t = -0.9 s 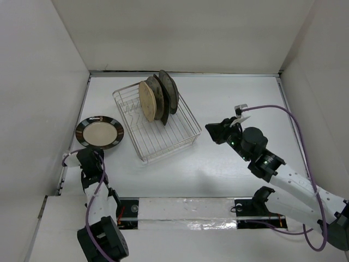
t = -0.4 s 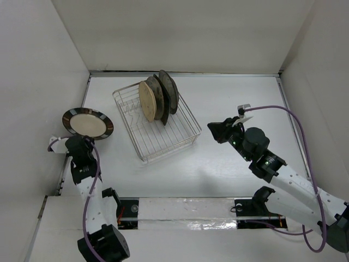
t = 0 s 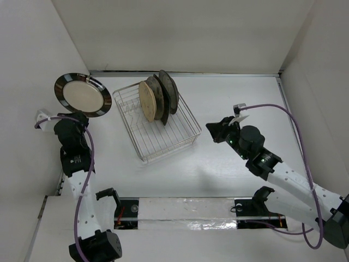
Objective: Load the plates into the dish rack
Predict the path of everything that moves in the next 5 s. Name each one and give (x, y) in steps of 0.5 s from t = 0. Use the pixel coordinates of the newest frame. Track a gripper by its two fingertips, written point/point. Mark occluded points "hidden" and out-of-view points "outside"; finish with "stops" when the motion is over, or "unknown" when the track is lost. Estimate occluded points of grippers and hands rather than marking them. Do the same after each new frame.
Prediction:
cream plate with dark striped rim: (83, 95) (106, 91) (126, 91) (140, 95) (142, 98) (143, 90) (140, 90) (138, 97) (137, 100) (137, 100) (136, 104)
robot's left gripper: (78, 112)/(79, 110) (96, 106)/(97, 105) (112, 106)/(113, 105) (122, 110)/(122, 109) (122, 114)/(127, 110) (107, 110)/(121, 108) (112, 120)/(126, 118) (110, 120)/(123, 117) stops
robot's right gripper: (206, 124)/(206, 124) (174, 111)/(186, 106) (152, 110)/(163, 105) (149, 108)/(155, 104) (152, 106)/(153, 106) (155, 94)/(158, 93) (151, 97)/(153, 97) (148, 102)/(151, 101) (146, 105)/(148, 105) (142, 106)/(146, 105) (137, 108)/(146, 106)

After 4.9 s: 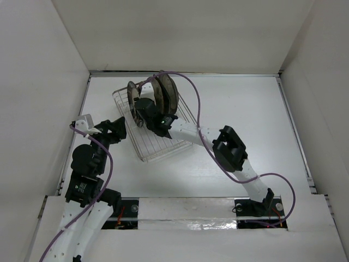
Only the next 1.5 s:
robot's right gripper: (138, 107)/(145, 106) (135, 105)/(154, 100) (181, 102)/(201, 99) (217, 112)/(234, 114)

